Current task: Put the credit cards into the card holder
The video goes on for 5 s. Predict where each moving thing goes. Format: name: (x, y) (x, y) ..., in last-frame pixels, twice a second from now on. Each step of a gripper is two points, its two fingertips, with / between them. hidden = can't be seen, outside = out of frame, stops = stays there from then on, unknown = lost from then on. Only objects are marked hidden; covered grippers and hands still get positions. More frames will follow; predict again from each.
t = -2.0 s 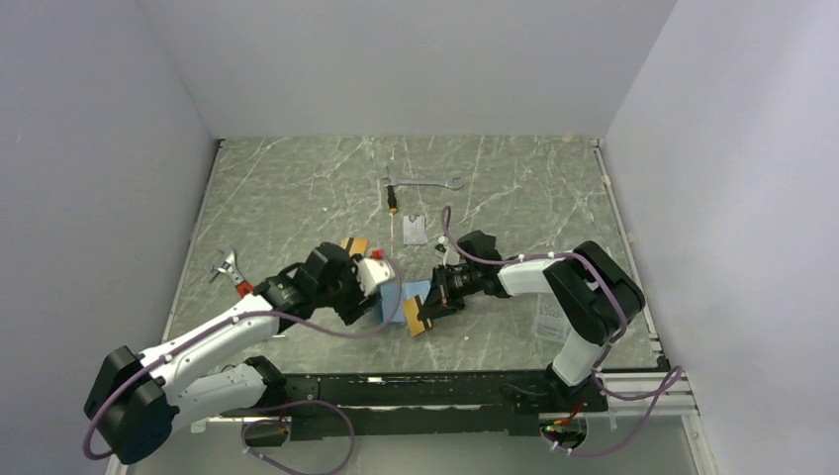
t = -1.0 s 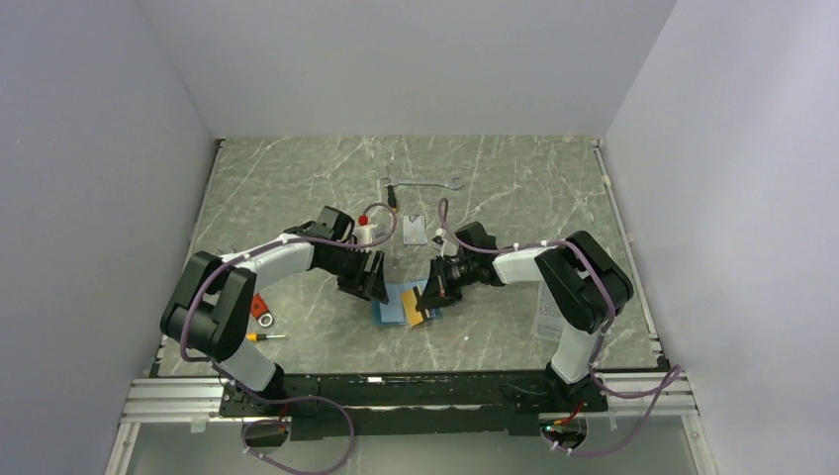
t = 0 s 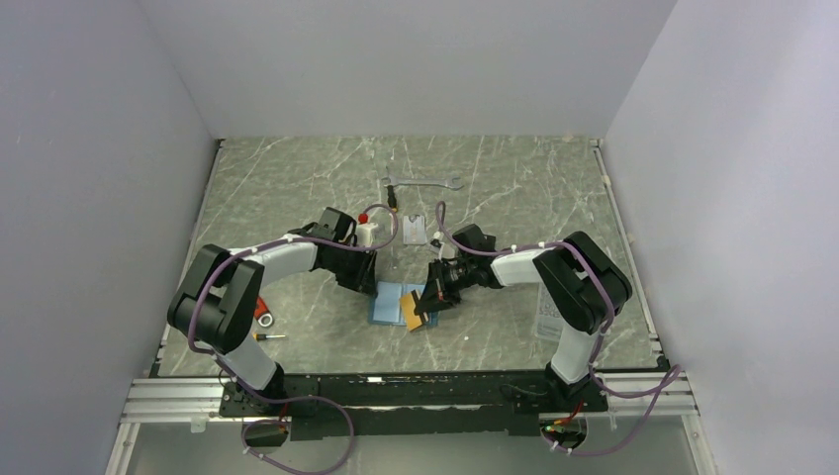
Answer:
robot's right gripper: (415, 312)/(416, 312) (415, 311)/(415, 311) (413, 311)/(413, 311) (419, 318)/(419, 318) (418, 318)/(419, 318) (419, 316)/(419, 316) (416, 312)/(416, 313) (414, 309)/(414, 309) (406, 305)/(406, 305) (409, 307)/(409, 308) (396, 305)/(404, 309)

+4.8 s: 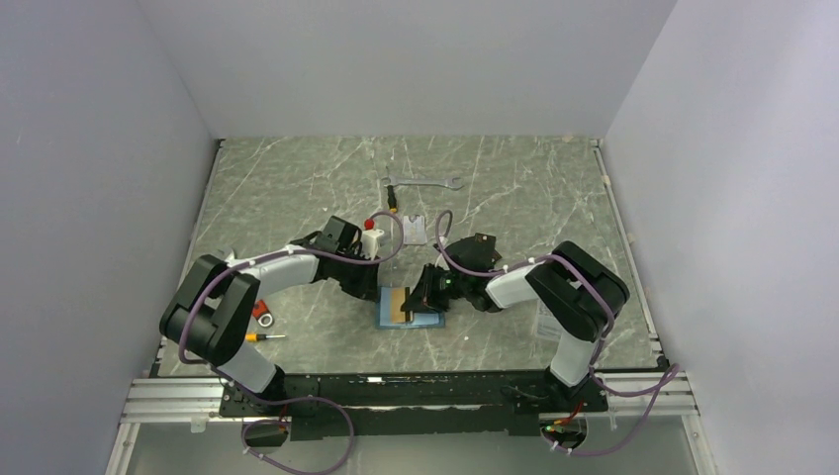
robot's right gripper: (402, 308)/(404, 310) (391, 300)/(411, 306) (402, 304)/(421, 308) (395, 303)/(414, 306) (384, 309)/(404, 308) (391, 307)/(410, 306) (406, 306)/(408, 306) (403, 304)/(403, 304) (402, 299)/(404, 299) (415, 291)/(416, 291) (407, 299)/(408, 300)

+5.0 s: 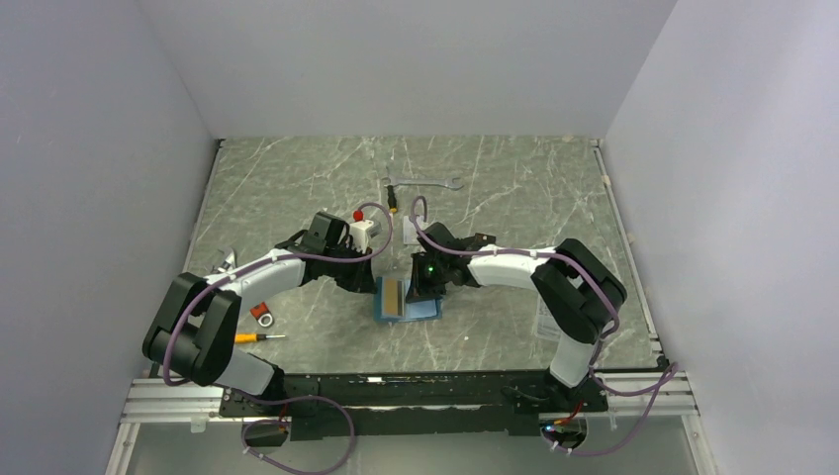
robot's left gripper: (376, 290)/(376, 290) (375, 290)/(376, 291) (366, 277)/(380, 284) (359, 226)/(379, 242) (389, 222)/(404, 231) (394, 233)/(409, 236) (401, 225)/(414, 226) (403, 227)/(406, 227) (401, 230)/(402, 230) stops
robot's right gripper: (407, 300)/(408, 300) (401, 298)/(401, 298) (428, 260)/(445, 264) (465, 235)/(487, 245) (480, 233)/(497, 243) (437, 210)/(451, 217) (424, 210)/(435, 216) (420, 216)/(429, 222) (422, 223)/(430, 229) (427, 227)/(434, 232) (413, 234)/(420, 239)

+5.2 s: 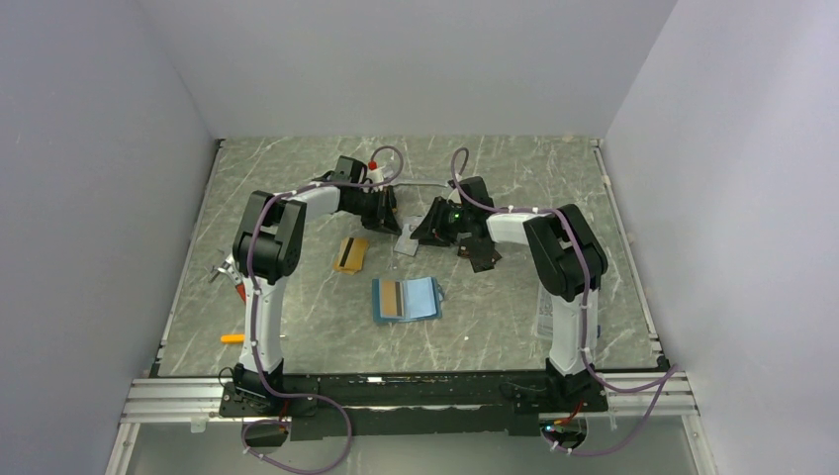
silver card: (408, 239) (407, 239) (407, 240) (406, 237) (408, 233) (405, 234) (399, 237) (395, 235) (395, 234) (397, 239) (408, 258)
robot's left gripper: (401, 233)/(401, 233) (400, 233)/(400, 233) (400, 234)/(400, 234) (397, 239)/(399, 238) (384, 202)/(396, 204) (383, 220)/(391, 222) (387, 223)/(392, 225) (388, 221)/(390, 221) (389, 222)/(390, 222) (391, 224)/(391, 224) (389, 230)/(391, 233)
robot's right gripper: (412, 236)/(419, 241) (414, 244)/(421, 248) (406, 244)/(411, 249) (405, 244)/(405, 244) (405, 232)/(406, 232) (410, 231)/(410, 231) (396, 242)/(396, 242) (395, 235)/(395, 235) (394, 235)/(395, 235) (394, 223)/(394, 224) (407, 233)/(407, 234)

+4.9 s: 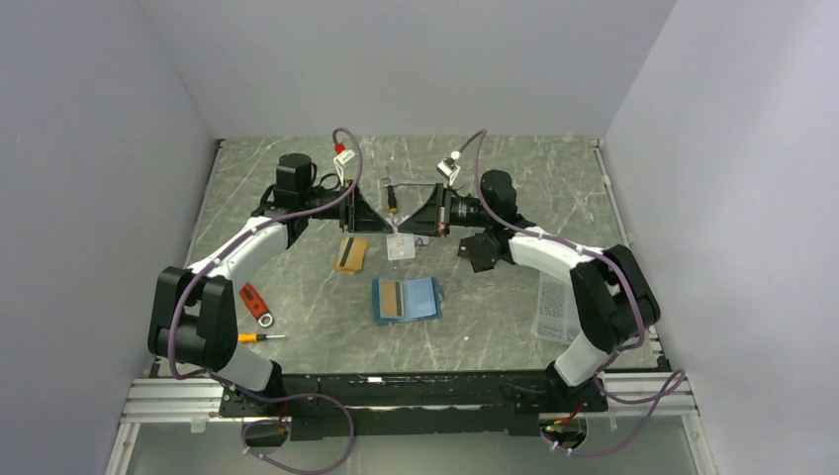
silver card: (400, 245) (431, 296) (442, 317) (443, 321) (444, 326) (447, 329) (451, 333) (450, 332) (445, 327) (441, 322) (424, 307)
robot's left gripper: (390, 227)/(391, 229) (372, 274)/(385, 283) (366, 300)/(382, 306) (373, 304)/(385, 305) (376, 296)/(380, 296) stops
robot's right gripper: (399, 227)/(399, 227) (433, 294)/(433, 294) (445, 306)/(445, 306) (444, 309)/(444, 310) (446, 315)/(446, 315) (449, 316)/(449, 316) (448, 316)/(448, 316) (447, 321)/(447, 321) (442, 313)/(442, 313) (438, 309)/(438, 309) (418, 295)/(419, 295)

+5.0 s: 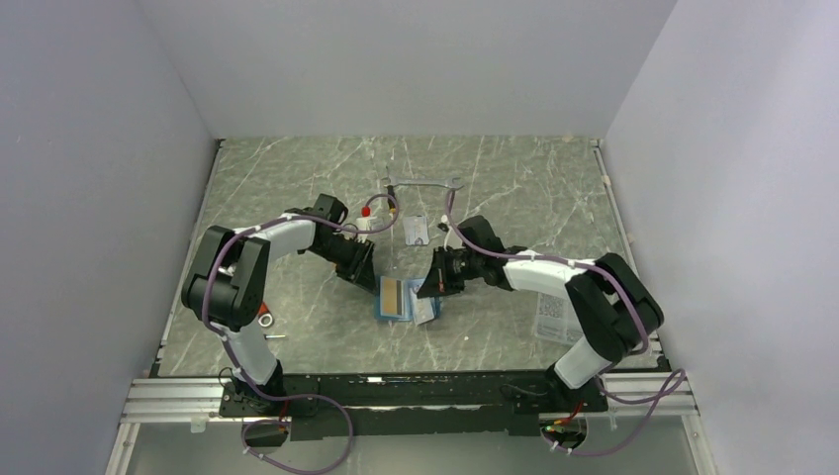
silver card: (423, 307) (409, 303) (408, 303) (407, 303) (409, 296) (418, 292) (418, 295) stops
robot's left gripper: (375, 290)/(378, 291) (365, 279)/(368, 283) (361, 247)/(366, 284) (347, 244)/(344, 286) (382, 295)/(368, 317) (385, 298)/(379, 304) (379, 304)/(373, 309) stops
robot's right gripper: (418, 295)/(418, 295) (407, 292)/(408, 292) (401, 293)/(402, 293) (401, 292)/(401, 292) (412, 286)/(412, 286) (418, 280)/(418, 280) (416, 283)/(416, 283) stops

